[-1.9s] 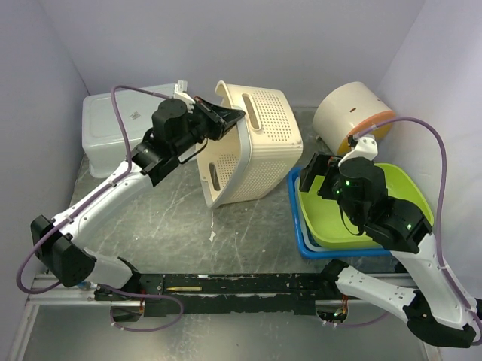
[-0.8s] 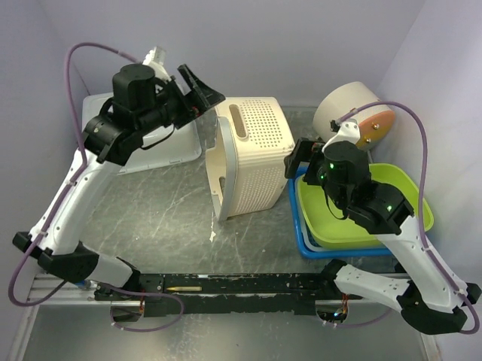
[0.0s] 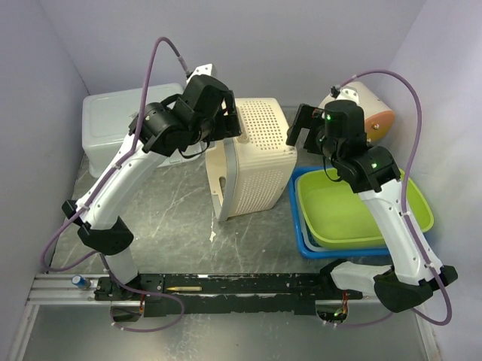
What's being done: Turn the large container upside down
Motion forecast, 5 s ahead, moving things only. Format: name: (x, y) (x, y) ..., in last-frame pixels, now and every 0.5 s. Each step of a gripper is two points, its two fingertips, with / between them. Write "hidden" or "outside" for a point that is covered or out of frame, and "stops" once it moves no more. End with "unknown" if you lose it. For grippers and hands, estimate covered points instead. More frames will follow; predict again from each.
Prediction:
cream perforated laundry basket: (250, 156) (250, 156) (249, 155) (239, 153) (223, 153) (208, 152) (204, 148) (222, 145) (215, 164) (227, 174) (233, 170)
robot's left gripper: (213, 131)/(240, 126) (220, 132)/(235, 130) (220, 131)/(232, 129) (211, 131)/(222, 128) (194, 130)/(205, 127) (178, 130)/(189, 127) (168, 132)/(178, 128) (171, 147)/(179, 141) (162, 190)/(169, 183) (166, 217)/(181, 203) (170, 221)/(187, 210)
robot's right gripper: (290, 131)/(321, 137) (289, 133)/(318, 140) (283, 135)/(299, 145) (278, 128)/(281, 134) (269, 127)/(275, 137) (237, 130)/(244, 138) (225, 118)/(232, 127) (218, 112)/(224, 118) (192, 148)/(199, 151) (210, 165)/(227, 164) (246, 190)/(271, 189)

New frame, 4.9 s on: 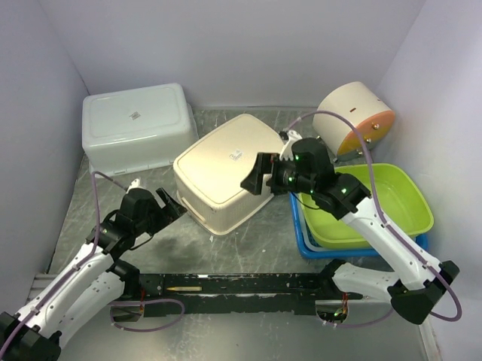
cream perforated laundry basket: (230, 173) (249, 158) (259, 148) (255, 134) (252, 128) (250, 122) (248, 117) stops
lime green tub: (364, 205) (364, 205) (364, 205) (364, 205) (364, 205) (364, 205) (364, 205) (364, 205) (356, 202) (322, 190) (254, 174)
robot's left gripper: (168, 221)/(185, 209) (189, 198)/(206, 188) (202, 160)/(221, 154) (169, 176)/(192, 171) (166, 188)/(189, 183) (166, 189)/(189, 185) (175, 185)/(196, 184) (184, 181)/(204, 180) (183, 181)/(204, 181) (179, 162)/(200, 162) (148, 135)/(170, 132)
robot's right gripper: (242, 183)/(266, 182) (252, 192)/(277, 193) (242, 197)/(265, 197) (214, 167)/(235, 171) (214, 150)/(233, 156) (211, 132)/(229, 140) (273, 136)/(301, 143) (298, 205)/(319, 206) (304, 210)/(307, 210) (299, 155)/(300, 155) (248, 119)/(249, 119)

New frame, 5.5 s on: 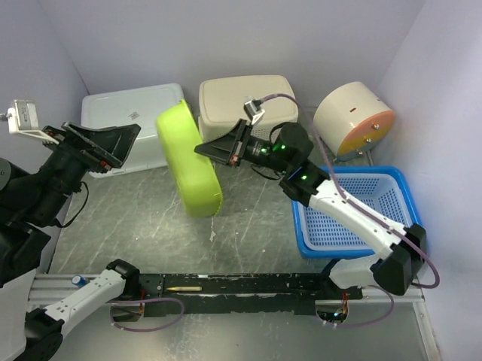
lime green tub: (189, 159) (176, 182) (169, 209) (155, 216) (138, 219) (122, 222) stops
robot's left gripper: (119, 126)/(139, 122) (122, 125)/(142, 121) (132, 129)/(152, 125) (140, 133)/(160, 129) (156, 138)/(178, 135) (160, 142)/(182, 139) (199, 183)/(220, 183) stops
robot's right gripper: (197, 148)/(197, 148) (182, 172)/(182, 172) (209, 193)/(208, 197) (180, 203)/(187, 210) (167, 205)/(191, 206) (254, 196)/(280, 197) (310, 184)/(330, 194) (298, 179)/(313, 188) (297, 182)/(311, 190) (297, 181)/(307, 185) (308, 166)/(310, 166)

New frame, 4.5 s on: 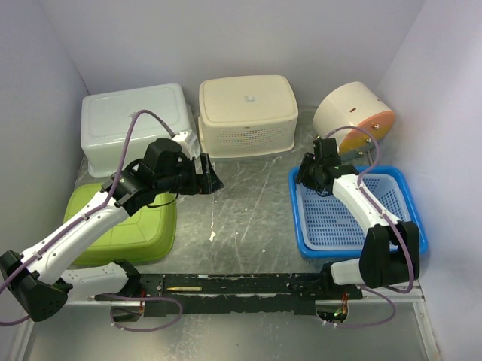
white perforated basket: (356, 211) (350, 207) (320, 181) (292, 154) (257, 169) (243, 197) (234, 215) (231, 225) (234, 232) stops
robot's left gripper: (200, 184)/(222, 184) (199, 184)/(221, 184) (197, 179)/(220, 179) (183, 156)/(208, 155) (132, 135)/(157, 128) (146, 143)/(173, 137) (160, 149)/(187, 144) (179, 184)/(204, 180) (189, 195)/(213, 193) (192, 206)/(216, 205) (187, 233)/(209, 228)
robot's right gripper: (297, 181)/(308, 185) (308, 166)/(309, 167) (327, 129)/(329, 130) (314, 100)/(315, 101) (281, 116)/(282, 117) (281, 149)/(281, 150) (289, 181)/(290, 182) (280, 196)/(288, 206) (277, 183)/(295, 192) (280, 188)/(299, 193) (261, 215)/(283, 215)

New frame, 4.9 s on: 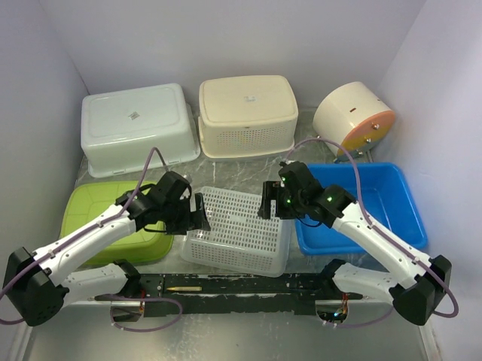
lime green tub: (118, 222) (115, 222) (109, 222) (107, 222) stops
white perforated basket: (236, 231) (227, 227) (219, 223) (218, 223) (218, 223) (218, 223) (218, 223) (218, 223) (215, 224) stops
blue plastic tub: (358, 208) (359, 208) (360, 208) (361, 208) (361, 208) (355, 207) (340, 189) (302, 167) (276, 171) (276, 181) (282, 188)
robot's left gripper: (186, 232)/(209, 228) (179, 216)/(205, 211) (176, 203)/(201, 199) (180, 200)/(205, 197) (185, 196)/(209, 193) (191, 194)/(215, 193) (192, 194)/(216, 193) (194, 180)/(218, 180) (196, 181)/(220, 181) (219, 181)/(238, 182) (236, 187)/(251, 187)
robot's right gripper: (260, 213)/(282, 213) (255, 230)/(277, 233) (242, 220)/(262, 216) (275, 176)/(305, 177) (291, 206)/(311, 206) (287, 202)/(304, 202) (294, 200)/(296, 200) (284, 153)/(287, 155) (267, 155)/(270, 157) (275, 169)/(277, 172) (275, 170)/(283, 180)

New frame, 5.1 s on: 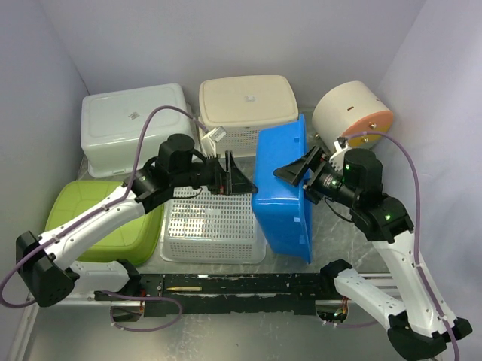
blue plastic tub: (282, 189) (285, 187) (292, 184) (294, 179) (296, 171) (295, 178) (304, 188) (318, 201) (329, 210) (329, 204) (328, 198)
robot's left gripper: (243, 189)/(256, 189) (257, 187)/(271, 188) (266, 184)/(281, 185) (271, 178)/(286, 180) (273, 161)/(289, 163) (269, 155)/(287, 160) (231, 136)/(250, 138) (236, 172)/(254, 171) (271, 185)/(289, 188) (289, 197)/(306, 203) (299, 197)/(316, 204)
robot's right gripper: (276, 172)/(290, 184) (294, 170)/(306, 176) (298, 176)/(301, 178) (302, 174)/(302, 177) (307, 163)/(304, 167) (308, 161)/(306, 165) (312, 172)/(311, 175) (337, 189)/(334, 192) (372, 207)/(363, 218) (372, 199)/(362, 222) (376, 195)/(369, 220)

